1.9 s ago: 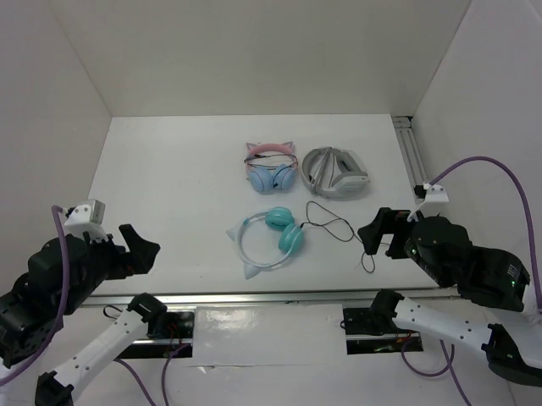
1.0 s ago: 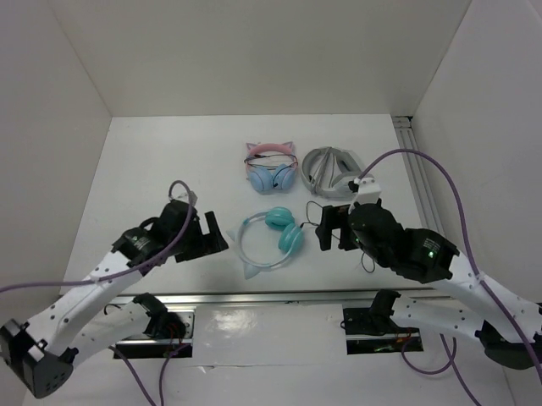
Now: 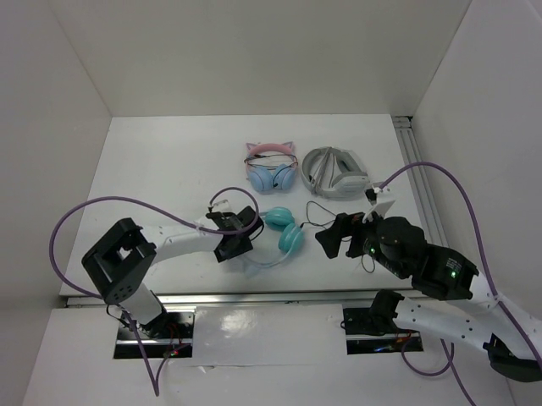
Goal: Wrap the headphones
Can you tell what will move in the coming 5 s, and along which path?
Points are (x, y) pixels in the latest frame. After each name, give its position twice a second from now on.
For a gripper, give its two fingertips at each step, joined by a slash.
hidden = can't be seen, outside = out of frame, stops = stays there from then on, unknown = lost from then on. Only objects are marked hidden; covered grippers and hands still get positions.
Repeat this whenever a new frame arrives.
teal cat-ear headphones with black cable: (268, 239) (243, 232) (187, 198) (179, 188) (184, 194) (133, 168) (152, 163) (186, 165) (186, 163) (177, 160) (185, 171)
robot's left gripper: (226, 256)/(243, 249) (227, 255)/(227, 255) (141, 206)/(141, 206) (135, 191)/(135, 191) (139, 198)/(140, 197) (99, 182)/(99, 182) (136, 171)/(137, 171) (147, 173)/(147, 173) (142, 172)/(142, 172) (138, 175)/(138, 175) (137, 171)/(137, 171)
robot's right gripper: (316, 234)/(344, 227) (313, 235)/(340, 227) (295, 231)/(315, 214) (247, 237)/(261, 211) (243, 212)/(251, 203) (250, 235)/(255, 231) (236, 239)/(254, 215) (241, 224)/(248, 212) (246, 234)/(251, 226) (257, 234)/(257, 234) (269, 226)/(269, 226)

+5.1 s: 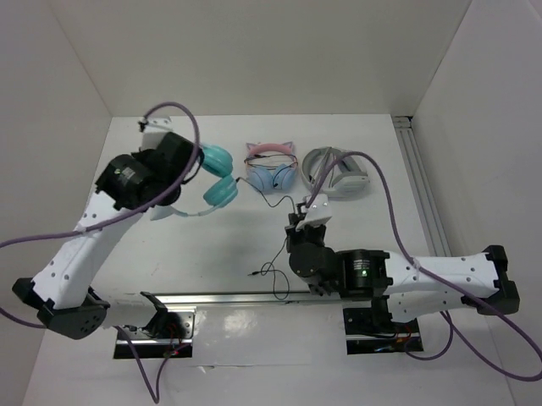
teal cat-ear headphones with black cable: (193, 179) (231, 238) (252, 259) (267, 279) (271, 285) (270, 280) (269, 270) (275, 260) (231, 201) (230, 178) (217, 173)
robot's left gripper: (152, 180)/(152, 180) (203, 217)/(203, 217) (231, 240)/(231, 240) (241, 246)/(241, 246) (252, 261)/(252, 261) (250, 238)/(250, 239) (240, 232)/(240, 232) (244, 219)/(244, 219) (189, 185)/(189, 185) (181, 176)/(181, 176) (166, 175)/(166, 175)
robot's right gripper: (291, 213)/(291, 213) (320, 199)/(320, 199) (308, 204)/(308, 204) (317, 190)/(317, 190) (313, 185)/(313, 185) (296, 204)/(296, 204) (287, 216)/(287, 216) (260, 239)/(266, 231) (254, 253)/(256, 249) (252, 264)/(252, 264) (238, 301)/(238, 301)

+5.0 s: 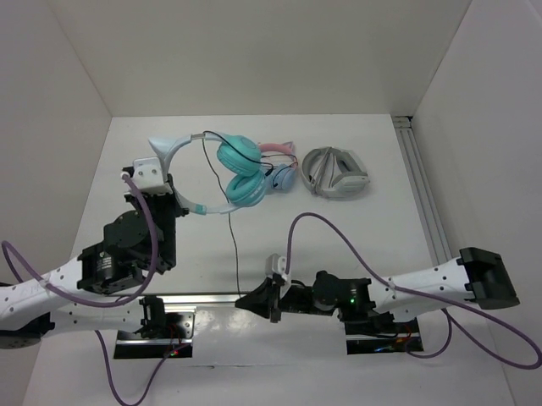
teal cat-ear headphones with black cable: (216, 173) (230, 195) (243, 220) (257, 228) (251, 230) (254, 233) (265, 223) (274, 204) (270, 201) (269, 202) (262, 199)
robot's left gripper: (167, 174)/(167, 174) (196, 188)/(196, 188) (210, 200)/(210, 200) (225, 205)/(225, 205) (220, 207)/(221, 208) (222, 211)/(222, 211) (233, 202)/(234, 202) (221, 185)/(221, 185) (213, 184)/(213, 184) (213, 184)/(213, 184) (206, 182)/(206, 182)
robot's right gripper: (235, 302)/(235, 302) (231, 286)/(231, 286) (280, 246)/(280, 246) (302, 201)/(302, 201) (304, 160)/(307, 158) (285, 173)/(287, 171) (263, 195)/(268, 186) (266, 213)/(270, 207) (271, 221)/(274, 216) (265, 230)/(269, 222) (266, 241)/(269, 235)

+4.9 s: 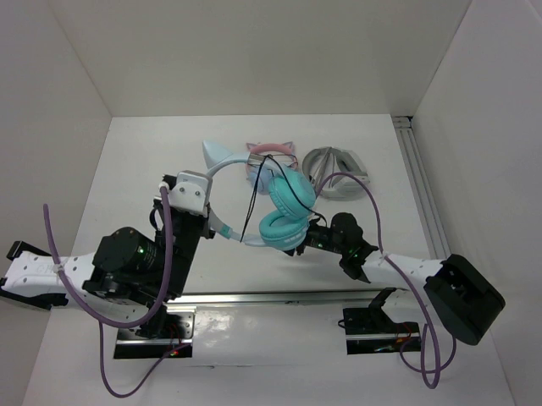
teal cat-ear headphones with black cable: (263, 200) (259, 199) (259, 199) (259, 199) (259, 199) (261, 200) (262, 199) (259, 197) (258, 198) (246, 188) (261, 176)
robot's left gripper: (206, 182)/(206, 182) (203, 181)/(204, 182) (203, 182)/(204, 182) (203, 182)/(203, 182) (203, 182)/(203, 182) (204, 182)/(205, 182) (206, 182)/(206, 182) (203, 181)/(204, 181) (203, 182)/(203, 182) (193, 179)/(194, 179) (210, 170)/(210, 170)
robot's right gripper: (267, 240)/(270, 233) (266, 245)/(268, 242) (268, 240)/(269, 238) (265, 246)/(270, 236) (275, 238)/(282, 227) (270, 237)/(277, 226) (261, 243)/(265, 233) (257, 242)/(261, 235) (260, 236)/(260, 236) (252, 263)/(252, 263) (254, 262)/(254, 262)

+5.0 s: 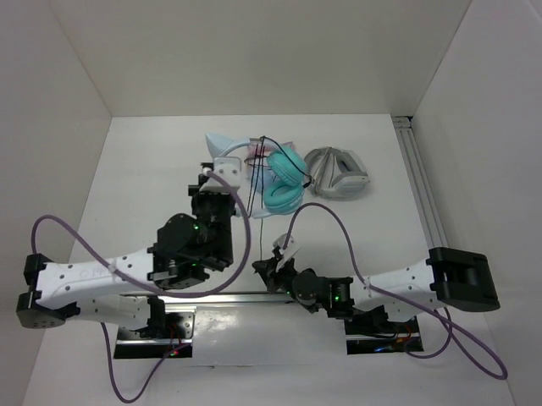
teal cat-ear headphones with black cable: (261, 176) (254, 155) (236, 167) (222, 179) (223, 193) (235, 242) (238, 257) (237, 263) (237, 260) (236, 262) (250, 254)
robot's left gripper: (210, 170)/(210, 170) (211, 147)/(211, 147) (201, 172)/(201, 172) (178, 185)/(178, 185) (184, 188)/(184, 188) (203, 221)/(203, 221) (214, 234)/(214, 234) (214, 233)/(214, 233) (214, 231)/(214, 231) (210, 232)/(210, 232) (222, 228)/(222, 228)
robot's right gripper: (254, 262)/(254, 262) (261, 239)/(261, 239) (255, 239)/(255, 239) (220, 274)/(220, 274) (229, 261)/(229, 261) (244, 256)/(244, 256) (266, 250)/(266, 250) (270, 233)/(275, 227) (267, 231)/(277, 217) (272, 226)/(290, 206) (297, 195)/(330, 183)

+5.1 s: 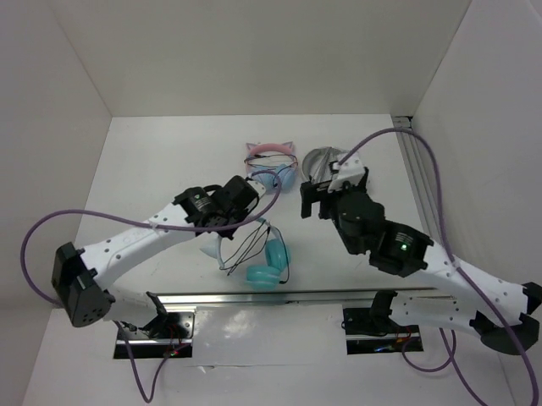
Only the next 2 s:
teal cat-ear headphones with black cable: (252, 253) (314, 236) (341, 238) (346, 239) (346, 239)
robot's left gripper: (227, 226)/(227, 226) (285, 218)/(285, 218) (316, 226)/(318, 226) (295, 210)/(322, 218) (190, 213)/(220, 220)
robot's right gripper: (302, 188)/(337, 179) (339, 170)/(376, 170) (349, 178)/(385, 177) (342, 189)/(376, 184) (363, 194)/(394, 187)

